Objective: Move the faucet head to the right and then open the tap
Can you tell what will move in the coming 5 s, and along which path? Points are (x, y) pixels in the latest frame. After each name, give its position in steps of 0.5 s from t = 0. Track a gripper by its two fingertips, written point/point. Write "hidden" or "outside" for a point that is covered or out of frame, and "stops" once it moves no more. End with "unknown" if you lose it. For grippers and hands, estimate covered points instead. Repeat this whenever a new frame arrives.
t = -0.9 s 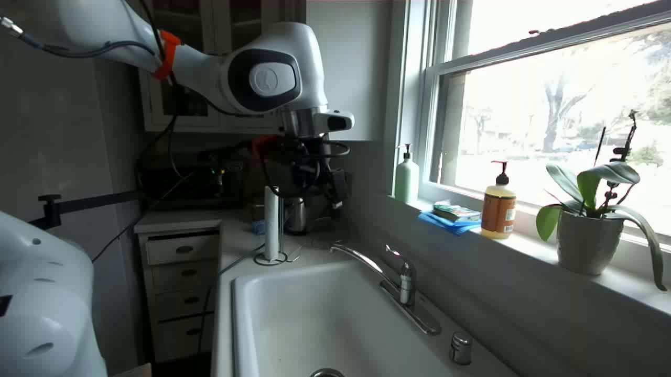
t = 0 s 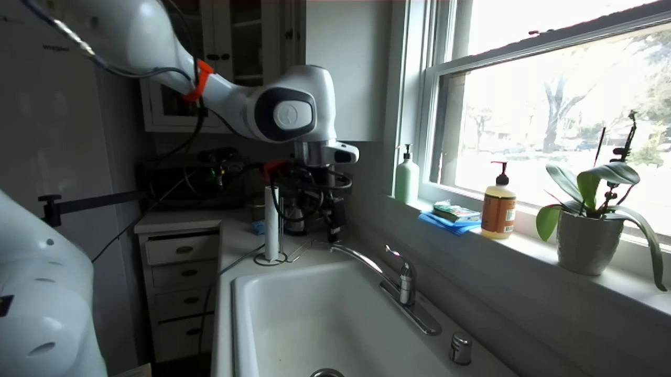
chrome faucet spout: (370, 267) (370, 267) (370, 267) (370, 267) (370, 267) (369, 267) (368, 269) (367, 274) (371, 279) (378, 284) (385, 289)
gripper: (333, 240)/(311, 227) (341, 252)/(325, 237) (351, 246)/(340, 231) (351, 251)/(344, 235) (347, 259)/(346, 245) (343, 261)/(344, 247) (340, 268)/(340, 256) (350, 276)/(339, 264) (366, 288)/(345, 276) (383, 299)/(355, 287) (403, 311)/(370, 298)

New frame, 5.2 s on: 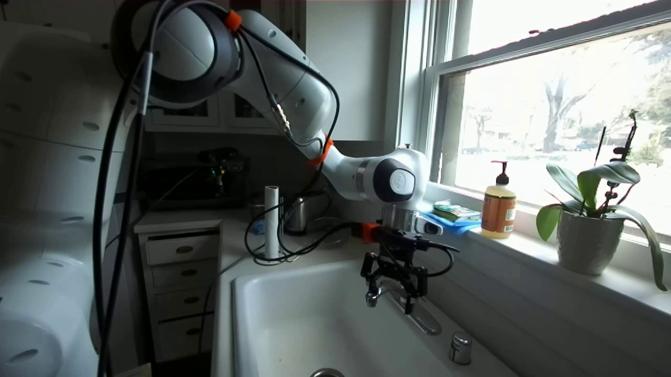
gripper: (406, 313)/(373, 300) (406, 297)/(372, 285) (385, 268)/(362, 259) (381, 266)/(373, 262) (389, 263)/(388, 262) (393, 260)/(393, 260) (395, 258)/(395, 258) (401, 255)/(401, 255) (399, 255)/(399, 255) (381, 254)/(381, 254) (376, 249)/(366, 246)

